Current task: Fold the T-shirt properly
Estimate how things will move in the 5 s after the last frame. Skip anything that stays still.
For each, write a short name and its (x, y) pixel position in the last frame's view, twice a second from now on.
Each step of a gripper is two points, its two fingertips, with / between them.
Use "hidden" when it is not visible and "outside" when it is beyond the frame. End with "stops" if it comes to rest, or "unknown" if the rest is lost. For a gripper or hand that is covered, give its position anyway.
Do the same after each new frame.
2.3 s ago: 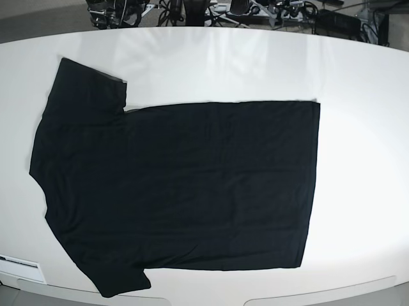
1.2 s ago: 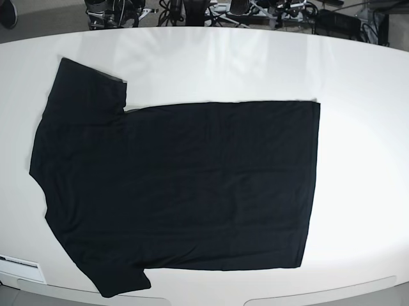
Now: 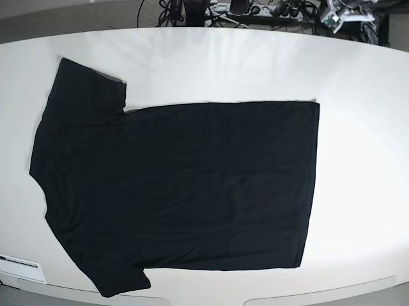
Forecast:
black T-shirt: (168, 181) (168, 181) (168, 181) (168, 181) (168, 182) (174, 156) (177, 132) (174, 135) (173, 142) (173, 143) (173, 146)
robot's left gripper: (319, 9)/(318, 8) (327, 72)/(326, 71) (317, 77)/(317, 72) (301, 104)/(305, 81) (295, 102)/(295, 101) (312, 72)/(312, 71) (326, 46)/(326, 44) (313, 97)/(313, 96) (318, 129)/(318, 128) (345, 156)/(340, 153) (300, 131)/(300, 131)
robot's right gripper: outside (87, 32)/(86, 33) (108, 61)/(107, 62) (110, 62)/(108, 63) (104, 87)/(95, 94) (89, 48)/(87, 50) (80, 8)/(78, 9) (80, 81)/(78, 83) (80, 116)/(78, 118) (64, 122)/(53, 127) (84, 104)/(83, 104)

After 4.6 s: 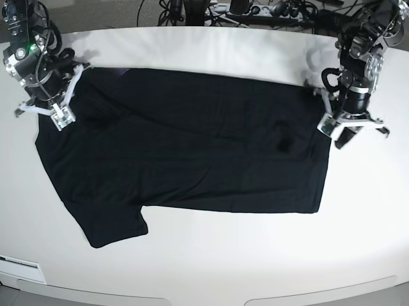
black T-shirt: (173, 143) (173, 146) (170, 122) (172, 107) (175, 104) (176, 103) (176, 103) (176, 103) (176, 103) (176, 101) (177, 90)
robot's left gripper: (335, 149)/(335, 149) (297, 125)/(296, 125) (294, 90)/(294, 90) (299, 77)/(299, 77) (314, 123)/(313, 123) (357, 158)/(349, 162) (313, 160)/(305, 163) (302, 156)/(302, 156) (302, 155)/(301, 155) (297, 151)/(297, 151) (279, 152)/(279, 151)
robot's right gripper: (75, 115)/(74, 116) (83, 98)/(82, 99) (79, 61)/(78, 62) (74, 58)/(73, 58) (80, 85)/(71, 90) (79, 85)/(70, 91) (80, 92)/(71, 97) (84, 171)/(65, 177) (80, 209)/(66, 204) (106, 197)/(104, 197) (105, 175)/(104, 176)

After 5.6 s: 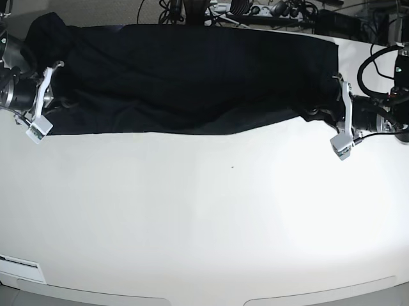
black T-shirt: (178, 77) (176, 72) (176, 69) (176, 71) (178, 73) (171, 78) (158, 85) (172, 87) (189, 87) (194, 88) (194, 90)
robot's left gripper: (298, 107)/(298, 106) (315, 107)/(314, 106) (313, 94)/(313, 93) (335, 105)/(328, 87) (371, 152)/(357, 142) (365, 116)/(353, 114) (309, 98)/(301, 95) (279, 102)/(279, 102) (348, 124)/(347, 124) (356, 127)/(356, 127) (354, 126)/(353, 126)
robot's right gripper: (81, 105)/(79, 106) (77, 96)/(76, 98) (68, 92)/(66, 93) (83, 95)/(75, 107) (95, 91)/(94, 92) (65, 100)/(64, 101) (79, 107)/(61, 109) (80, 107)/(62, 111) (91, 113)/(73, 121) (85, 105)/(84, 106) (85, 106)/(85, 106)

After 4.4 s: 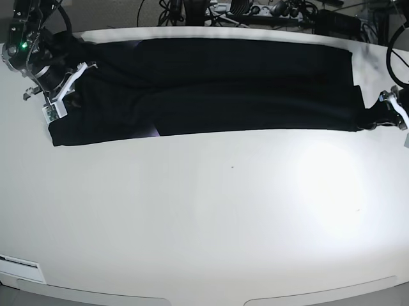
black T-shirt: (194, 87) (194, 91) (193, 90) (199, 91) (206, 92) (228, 100) (234, 103) (225, 106) (204, 104) (190, 102) (183, 102)
robot's left gripper: (358, 128)/(358, 127) (353, 126)/(353, 126) (368, 119)/(355, 115) (372, 79)/(360, 81) (313, 85)/(309, 85) (360, 115)/(359, 115) (356, 117)/(355, 117) (324, 131)/(323, 130) (257, 123)/(256, 122) (244, 125)/(235, 114) (262, 122)/(262, 122)
robot's right gripper: (84, 108)/(83, 109) (85, 106)/(85, 106) (84, 106)/(83, 106) (84, 106)/(83, 107) (84, 108)/(83, 108) (99, 116)/(93, 120) (113, 106)/(112, 106) (116, 106)/(115, 106) (115, 105)/(114, 105) (119, 100)/(104, 110) (85, 115)/(68, 117)

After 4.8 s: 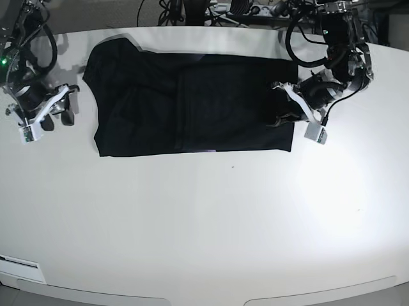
black T-shirt: (189, 102) (174, 102) (159, 103) (145, 107) (158, 109) (199, 102) (221, 93) (244, 77) stops
robot's left gripper: (262, 125)/(262, 125) (268, 119)/(268, 119) (286, 126)/(285, 126) (310, 129)/(310, 128) (305, 120)/(305, 120) (306, 120)/(305, 120) (289, 116)/(289, 116) (275, 111)/(275, 111) (276, 111)/(276, 111) (288, 110)/(287, 109) (300, 117)/(300, 116)
robot's right gripper: (78, 126)/(60, 132) (102, 110)/(94, 110) (133, 101)/(129, 103) (56, 122)/(54, 123) (134, 121)/(131, 123) (191, 110)/(189, 113) (281, 40)/(271, 74) (296, 33)/(290, 72) (287, 67)/(275, 104) (275, 74)/(267, 91) (303, 78)/(301, 81)

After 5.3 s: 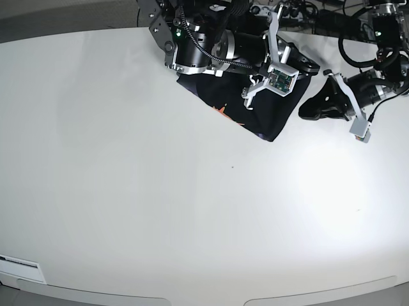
black T-shirt: (244, 74) (244, 74) (248, 71) (249, 71) (250, 73) (250, 73) (250, 73) (255, 98) (220, 151) stops
robot's left gripper: (300, 117)/(300, 116) (301, 119)/(301, 119) (301, 120)/(301, 119) (301, 119)/(300, 119) (301, 125)/(301, 125) (265, 95)/(265, 94) (241, 39)/(241, 39) (259, 87)/(259, 87) (226, 135)/(226, 135) (241, 186)/(241, 185) (282, 177)/(282, 177)
robot's right gripper: (321, 66)/(320, 69) (317, 59)/(316, 62) (327, 51)/(327, 54) (330, 59)/(329, 61) (346, 44)/(340, 84) (288, 155)/(287, 156) (272, 146)/(271, 147) (254, 129)/(253, 130) (220, 101)/(219, 102) (255, 104)/(254, 105) (269, 151)/(268, 152)

